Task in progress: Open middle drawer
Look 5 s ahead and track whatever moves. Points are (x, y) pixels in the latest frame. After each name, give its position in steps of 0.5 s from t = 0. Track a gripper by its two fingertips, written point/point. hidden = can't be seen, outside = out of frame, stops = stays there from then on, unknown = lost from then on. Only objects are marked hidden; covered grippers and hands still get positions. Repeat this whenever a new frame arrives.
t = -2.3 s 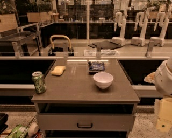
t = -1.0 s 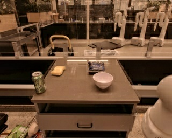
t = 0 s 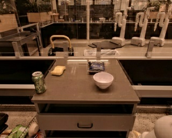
robot gripper: (133, 131)/(132, 136) (126, 135)/(127, 137) outside outside outside outside outside outside outside outside outside

